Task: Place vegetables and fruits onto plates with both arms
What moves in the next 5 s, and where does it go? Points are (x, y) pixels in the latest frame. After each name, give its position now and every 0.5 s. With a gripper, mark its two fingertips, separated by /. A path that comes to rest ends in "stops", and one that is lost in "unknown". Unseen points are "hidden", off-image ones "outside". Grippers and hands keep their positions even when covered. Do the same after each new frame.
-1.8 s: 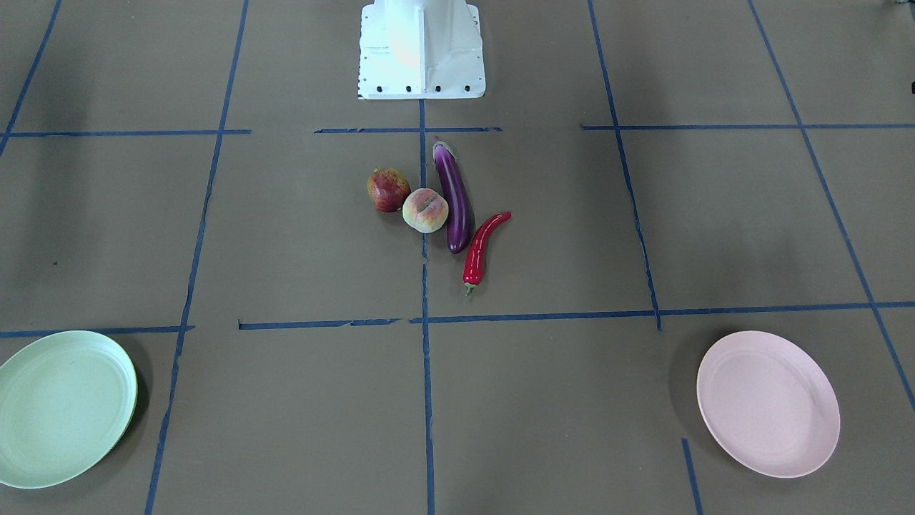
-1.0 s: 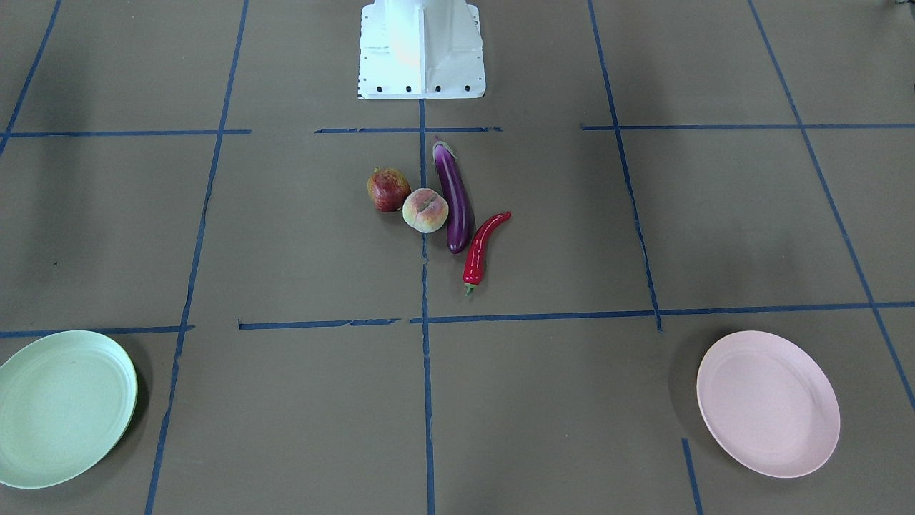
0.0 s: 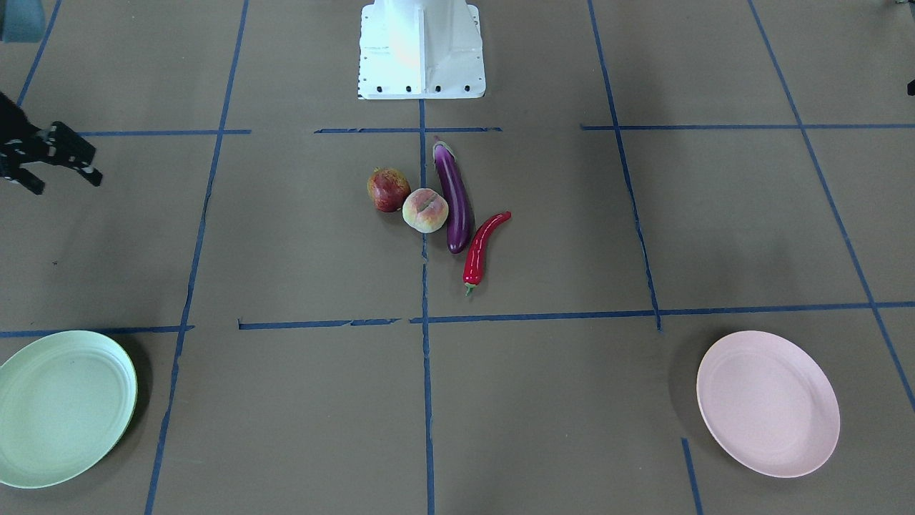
red pomegranate: (387, 189) (387, 189) (387, 189) (387, 189) (387, 189) (386, 192) (320, 225) (231, 269) (155, 311) (103, 350) (51, 390)
robot's left gripper: outside/(908, 91) outside/(908, 91) outside/(907, 92) outside/(905, 92) outside/(904, 92) outside/(904, 92) outside/(904, 92) outside/(899, 91) outside/(897, 95) (904, 140)/(852, 128) (836, 163)/(786, 154)
robot's right gripper: (98, 182)/(44, 190) (282, 180)/(233, 188) (398, 166)/(348, 174) (415, 175)/(369, 191) (409, 175)/(366, 192) (406, 181)/(368, 196) (391, 189)/(357, 202) (290, 234)/(247, 244) (129, 327)/(75, 324) (43, 394)/outside (38, 398)/outside

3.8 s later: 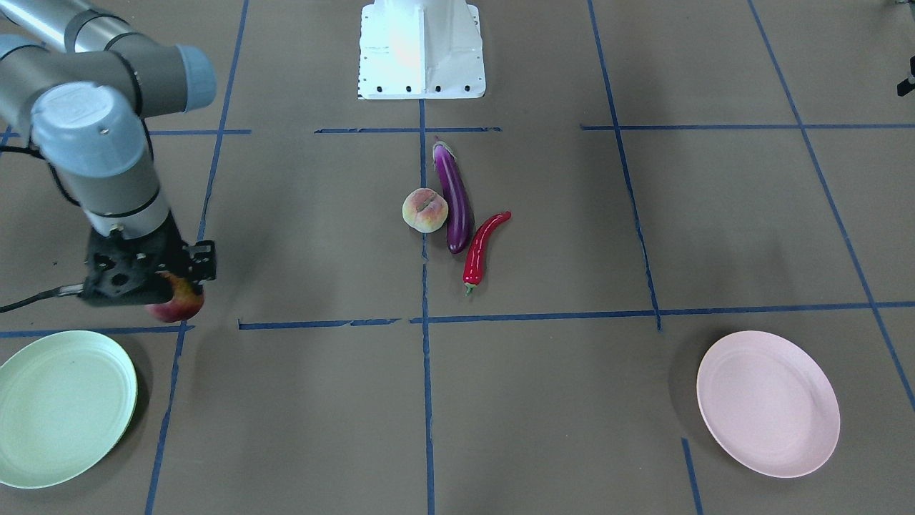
red pomegranate: (176, 296) (124, 335) (71, 374) (22, 411) (16, 412) (9, 413) stops
red chili pepper: (479, 249) (479, 249) (479, 249) (479, 249) (479, 249) (479, 249) (479, 249) (481, 251) (487, 255) (537, 269) (587, 284)
robot's left gripper: outside/(898, 92) outside/(874, 115) (868, 154)/(817, 144) (746, 176)/(698, 165) (589, 200)/(540, 184) (505, 234)/(460, 225) (479, 270)/(440, 265) (485, 280)/(447, 276) (493, 283)/(459, 280) (483, 283)/(465, 281) (568, 306)/(549, 306)
robot's right gripper: (199, 289)/(148, 291) (60, 379)/(6, 373) (35, 398)/outside (48, 374)/outside (50, 300)/outside (49, 274)/outside (46, 270)/outside (46, 269)/outside (47, 268)/outside (47, 267)/outside (121, 244)/(69, 246)

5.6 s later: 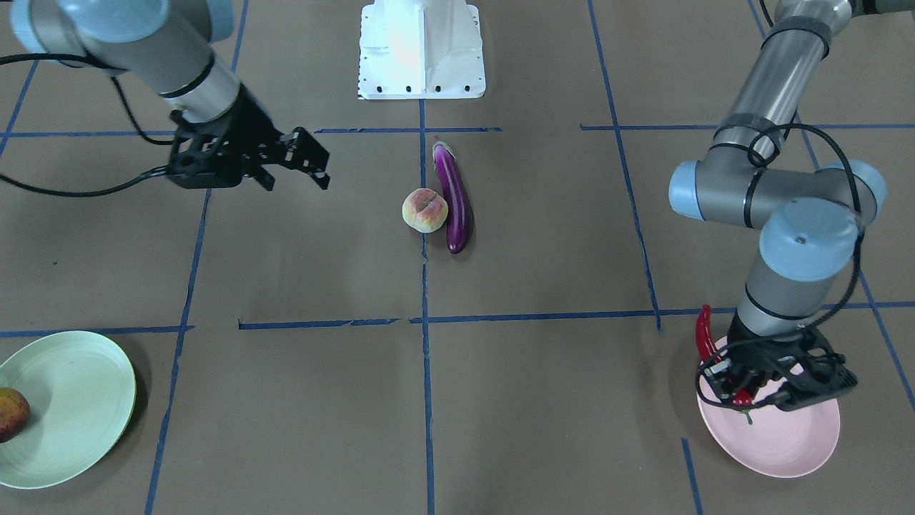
pale peach: (425, 210) (425, 210) (425, 210) (425, 210) (425, 210) (423, 210) (421, 210) (411, 214) (355, 242) (227, 309) (99, 376)
red chili pepper: (721, 363) (733, 380) (745, 398) stops
robot's left gripper: (743, 394)/(723, 400) (805, 431)/(785, 438) (856, 435)/(799, 454) (851, 433)/(793, 452) (838, 427)/(783, 447) (820, 417)/(768, 437) (813, 414)/(761, 434) (787, 407)/(737, 427) (668, 367)/(623, 386) (565, 291)/(519, 303) (515, 228)/(467, 235)
robot's right gripper: (326, 186)/(276, 187) (397, 164)/(349, 165) (432, 195)/(385, 190) (455, 217)/(409, 206) (458, 216)/(412, 203) (451, 217)/(405, 202) (442, 221)/(398, 206) (440, 224)/(399, 210) (387, 240)/(345, 225) (247, 311)/(195, 298) (101, 401)/(42, 389)

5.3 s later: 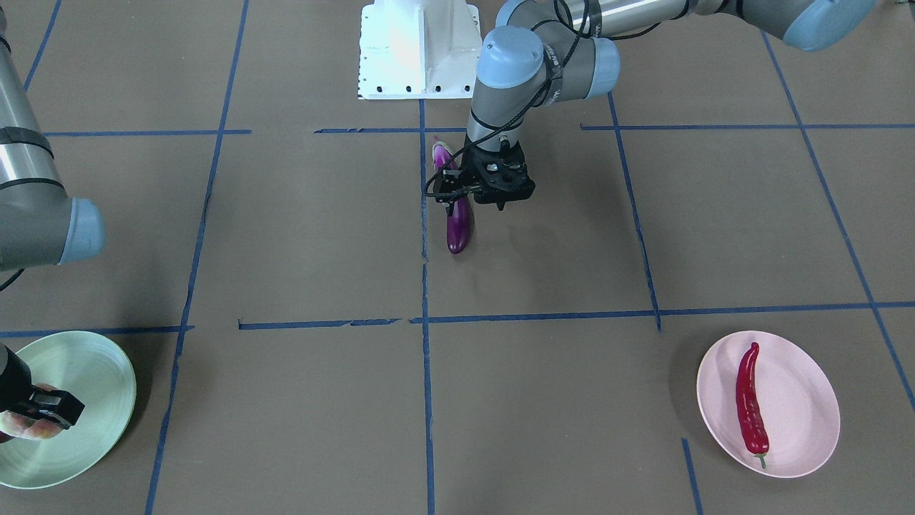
pale peach: (30, 412) (50, 424) (37, 437) (24, 449) stops
purple eggplant: (453, 196) (457, 201) (467, 213) (487, 230) (628, 298) (684, 328) (730, 353) (777, 378) (786, 381) (789, 382) (778, 378)
robot's left gripper: (497, 211)/(451, 217) (482, 205)/(438, 210) (470, 208)/(441, 211) (496, 239)/(476, 242) (641, 305)/(621, 311) (799, 371)/(778, 377) (833, 396)/(812, 400) (804, 383)/(777, 386) (816, 379)/(764, 383) (837, 317)/(783, 313) outside/(871, 207)
robot's right gripper: (68, 420)/(9, 409) (72, 424)/(5, 415) (83, 418)/(17, 411) (86, 381)/(22, 376) (77, 286)/(15, 285) (75, 238)/(15, 239) (85, 228)/(27, 230) (94, 224)/(37, 225) (100, 221)/(44, 222) (33, 220)/outside outside

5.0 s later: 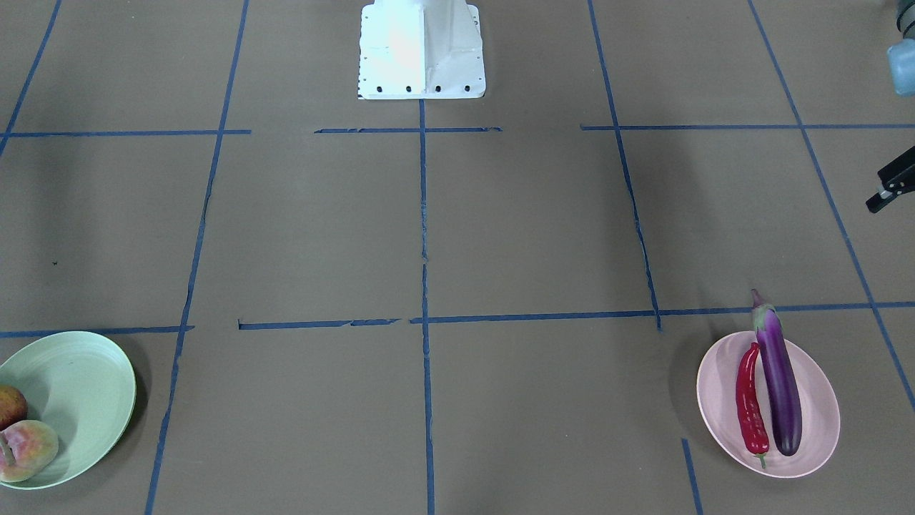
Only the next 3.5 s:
robot's left gripper: outside/(868, 211) outside outside outside stops

